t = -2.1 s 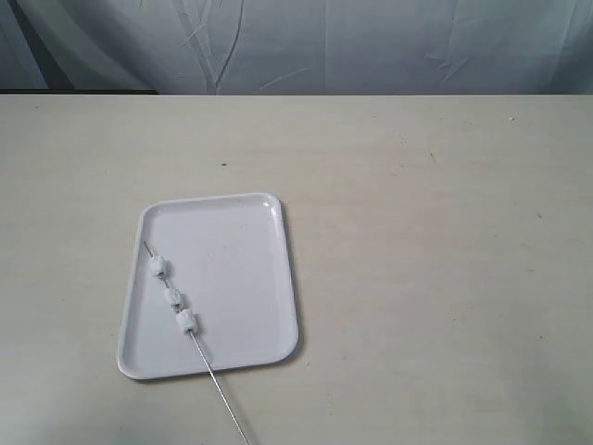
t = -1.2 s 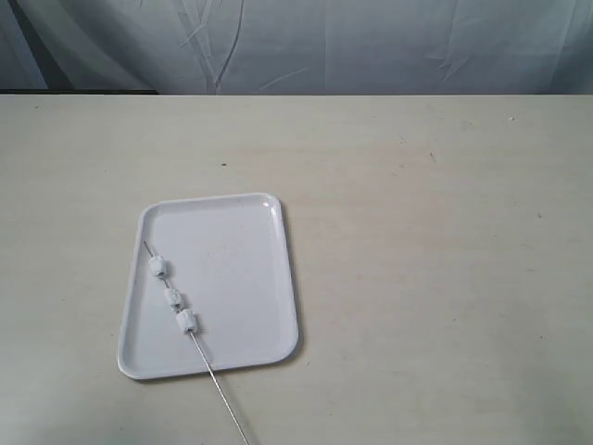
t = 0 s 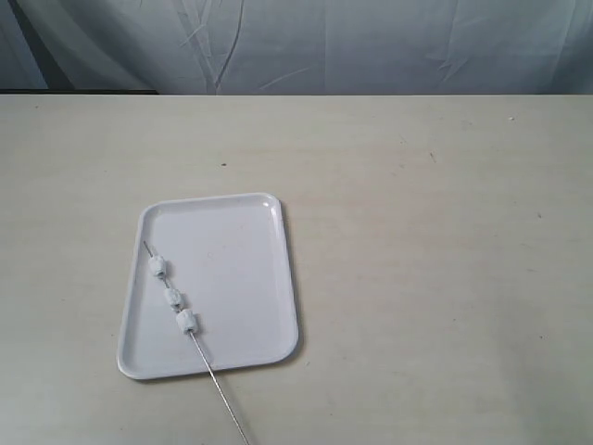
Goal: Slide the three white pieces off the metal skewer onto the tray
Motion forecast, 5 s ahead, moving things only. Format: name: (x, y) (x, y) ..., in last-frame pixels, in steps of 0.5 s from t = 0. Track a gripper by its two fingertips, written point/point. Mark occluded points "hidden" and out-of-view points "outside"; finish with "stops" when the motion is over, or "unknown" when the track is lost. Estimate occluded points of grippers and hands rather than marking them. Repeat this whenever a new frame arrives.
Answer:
robot's left gripper: outside outside outside (15, 60)/(15, 61) (152, 215)/(152, 215) (159, 258)/(161, 258) (128, 250)/(155, 252) (130, 291)/(159, 295) (124, 299)/(154, 301) stops
robot's right gripper: outside outside outside outside (387, 266)/(387, 266) (318, 365)/(322, 363) (236, 408)/(263, 392) (225, 422)/(259, 402) (224, 419)/(258, 399) (225, 440)/(259, 422) (206, 428)/(241, 407)

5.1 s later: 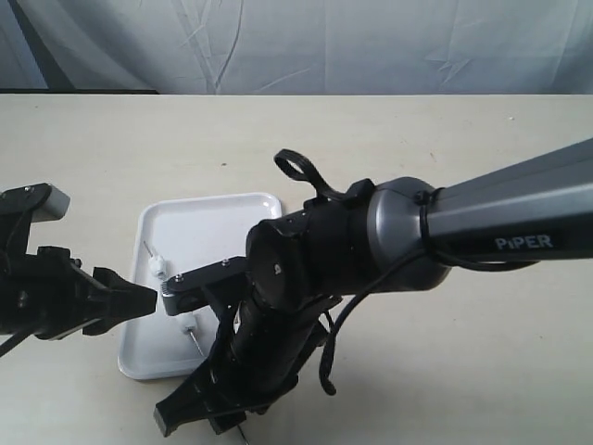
metal skewer: (197, 345) (193, 345) (194, 343) (217, 335) (233, 308) (234, 295) (233, 289) (236, 295) (233, 298) stops
white piece: (158, 267) (150, 270) (147, 272) (165, 269) (178, 239) (175, 222) (170, 214) (174, 219) (173, 222) stops
white piece: hidden hidden (167, 303) (185, 295) (196, 266) (195, 248) (193, 240) (195, 245) (192, 246) stops
white piece: (187, 322) (182, 324) (182, 324) (202, 317) (215, 287) (215, 271) (212, 263) (213, 268) (211, 270) stops
robot's left gripper: (127, 301)/(157, 303) (128, 301)/(158, 302) (131, 295)/(162, 289) (133, 288)/(162, 275) (128, 258)/(168, 230) (155, 263)/(189, 224) (177, 251)/(200, 203) (173, 235)/(192, 187) (177, 230)/(190, 201) (174, 233)/(184, 214) (172, 237)/(181, 222)
robot's right gripper: (207, 430)/(243, 410) (225, 428)/(231, 425) (225, 417)/(227, 416) (258, 410)/(260, 409) (276, 376)/(278, 374) (277, 373)/(279, 372) (276, 368)/(278, 366) (281, 373)/(283, 372) (276, 376)/(279, 375) stops

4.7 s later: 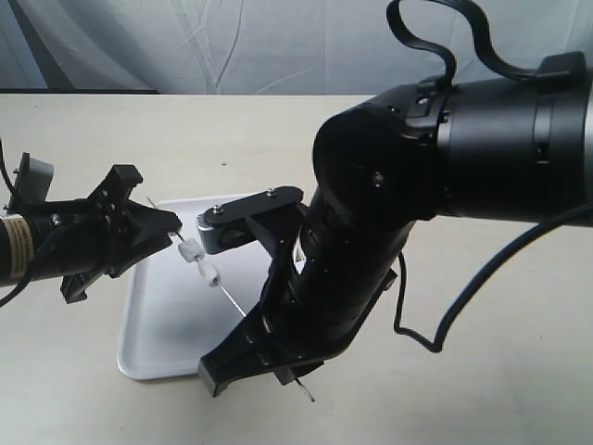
metal skewer: (231, 299) (231, 299) (227, 310) (226, 314) (226, 318) (225, 318) (225, 314) (224, 310) (227, 310) (227, 308) (220, 301)
white piece: (170, 224) (169, 223) (159, 215) (149, 211) (138, 207) (137, 212) (152, 231) (166, 250) stops
white piece: (191, 250) (191, 250) (187, 258) (184, 261) (181, 265) (179, 265) (179, 262) (178, 258) (180, 258) (180, 258) (176, 251)
white piece: (209, 273) (209, 273) (205, 283) (203, 286) (201, 290) (200, 291) (200, 287) (200, 284) (203, 284) (203, 283) (197, 276)
robot's left gripper: (171, 238)/(182, 220) (172, 234)/(180, 219) (165, 223)/(171, 209) (146, 217)/(151, 205) (142, 202)/(147, 191) (132, 208)/(138, 196) (130, 237)/(140, 227) (147, 238)/(162, 218) (115, 225)/(130, 204) (141, 204)/(150, 181) (140, 217)/(151, 195)
robot's right gripper: (275, 378)/(277, 376) (274, 380)/(276, 379) (268, 399)/(271, 398) (271, 401)/(273, 400) (274, 404)/(276, 403) (275, 405)/(277, 404) (275, 406)/(277, 404) (275, 399)/(277, 397) (279, 395)/(281, 393) (279, 395)/(281, 393) (270, 386)/(272, 384)

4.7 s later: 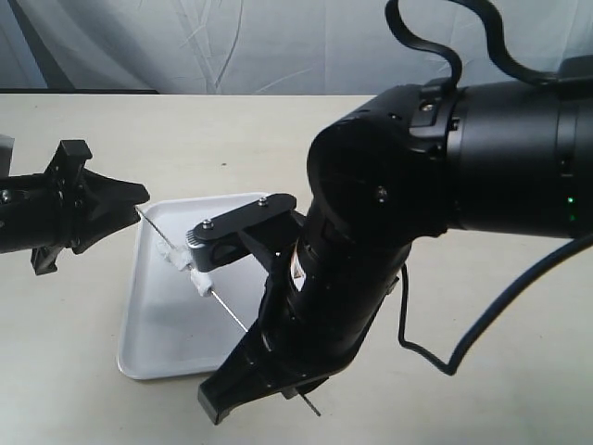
metal skewer: (226, 308) (216, 297) (208, 288) (207, 284) (205, 274) (210, 278) (218, 289) (228, 306) (239, 323) (238, 309) (242, 309)
white piece: (180, 258) (173, 247) (168, 239) (169, 238) (170, 228) (164, 215) (148, 203) (128, 209) (107, 215) (135, 241) (155, 245)
white piece: (202, 283) (194, 272) (188, 263) (186, 258) (186, 251) (190, 254) (193, 261) (202, 278) (212, 296) (210, 280) (213, 281)
robot's left gripper: (140, 215)/(150, 192) (160, 225)/(171, 203) (179, 241)/(191, 221) (184, 242)/(192, 229) (186, 219)/(189, 212) (174, 207)/(177, 201) (152, 197)/(155, 190) (130, 179)/(133, 174) (111, 208)/(116, 204) (140, 236)/(144, 231) (158, 242)/(165, 232)
robot's right gripper: (278, 393)/(280, 392) (266, 381)/(268, 380) (258, 374)/(260, 373) (255, 371)/(257, 369) (255, 370)/(256, 368) (260, 375)/(262, 373) (267, 376)/(269, 375) (282, 391)/(284, 390) (291, 403)/(293, 401) (294, 393)/(296, 392) (299, 394)/(301, 392)

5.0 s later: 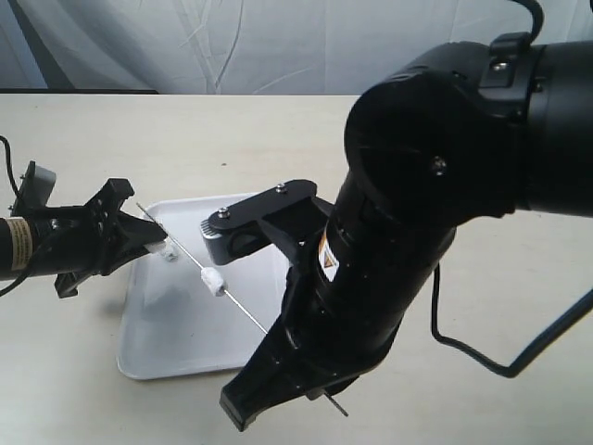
metal skewer: (242, 309) (239, 303) (236, 298) (233, 293) (218, 279) (211, 271) (213, 261) (215, 252) (209, 251) (207, 254) (205, 256)
white piece: (155, 245) (172, 250) (189, 255) (207, 260) stops
white piece: (213, 281) (210, 275) (206, 269) (203, 262) (193, 254) (190, 248) (195, 241) (202, 234) (199, 236) (199, 243) (200, 249)
robot's left gripper: (158, 242)/(165, 232) (137, 225)/(150, 201) (142, 218)/(148, 191) (186, 228)/(193, 200) (187, 240)/(195, 214) (197, 247)/(205, 222) (197, 250)/(205, 224) (197, 246)/(205, 219) (197, 238)/(204, 210) (198, 240)/(204, 217) (197, 248)/(205, 227)
robot's right gripper: (299, 394)/(301, 392) (302, 389)/(303, 387) (290, 371)/(292, 369) (283, 371)/(285, 370) (270, 360)/(272, 358) (266, 355)/(268, 354) (262, 350)/(264, 348) (264, 336)/(266, 335) (258, 346)/(260, 345) (251, 343)/(253, 342) (251, 342)/(253, 341)

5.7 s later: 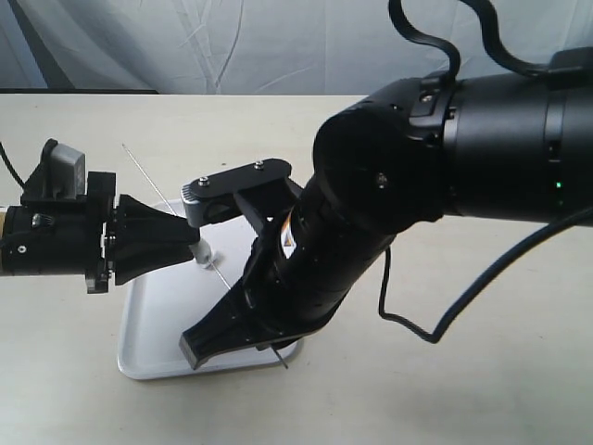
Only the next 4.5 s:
metal skewer: (205, 256) (202, 253) (207, 242) (222, 260) (240, 293) (236, 293) (225, 244) (222, 233) (250, 259) (281, 257)
white piece: (201, 250) (199, 248) (200, 231) (190, 206) (146, 174) (132, 205) (152, 246) (164, 271) stops
robot's left gripper: (197, 252)/(205, 233) (199, 248)/(203, 240) (201, 230)/(202, 224) (199, 206)/(200, 200) (136, 162)/(136, 156) (130, 202)/(132, 197) (144, 252)/(167, 241) (136, 249)/(161, 237) (125, 232)/(152, 221) (90, 200)/(119, 192)
robot's right gripper: (251, 342)/(253, 341) (247, 340)/(249, 339) (248, 339)/(250, 338) (268, 360)/(270, 359) (289, 404)/(291, 403) (285, 399)/(287, 398) (255, 359)/(257, 358) (250, 311)/(252, 310) (254, 345)/(267, 339) (281, 330)/(297, 320)

